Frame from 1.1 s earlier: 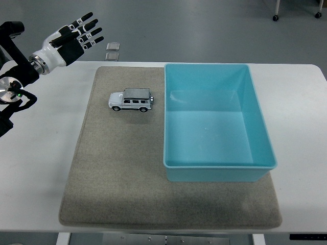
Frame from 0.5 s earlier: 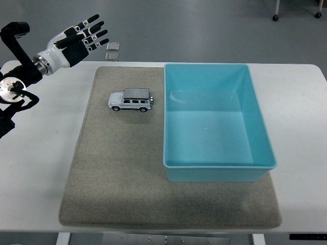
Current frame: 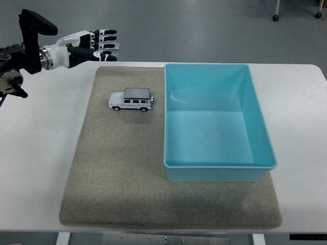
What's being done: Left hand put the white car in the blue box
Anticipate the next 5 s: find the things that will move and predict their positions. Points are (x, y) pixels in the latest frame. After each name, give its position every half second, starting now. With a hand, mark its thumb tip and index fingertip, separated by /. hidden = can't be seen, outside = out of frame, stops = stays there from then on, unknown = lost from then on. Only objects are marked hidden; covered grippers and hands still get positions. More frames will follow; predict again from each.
white toy car: (131, 100) (131, 100) (131, 100) (131, 100) (131, 100) (129, 100) (128, 98) (125, 93) (126, 83) (128, 73) (134, 57)
black and white robot hand: (116, 59)/(116, 32) (125, 82)/(134, 50) (134, 94)/(149, 60) (138, 108)/(156, 77) (139, 109)/(158, 83) (141, 106)/(152, 93) (139, 104)/(150, 91) (135, 98)/(145, 86) (131, 82)/(141, 73) (131, 69)/(141, 60) (137, 52)/(148, 43)

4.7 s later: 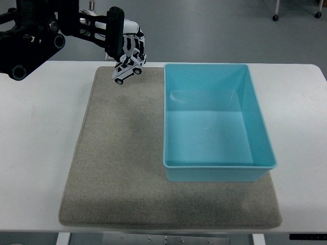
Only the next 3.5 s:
white toy car: (129, 67) (138, 50) (179, 78) (213, 103) (217, 111) (224, 125) stops
black and white robot hand: (132, 63)/(143, 54) (140, 45)/(152, 36) (179, 73)/(193, 65) (213, 96)/(230, 87) (217, 90)/(240, 67) (197, 57)/(210, 16) (136, 25)/(139, 1) (98, 25)/(109, 1)

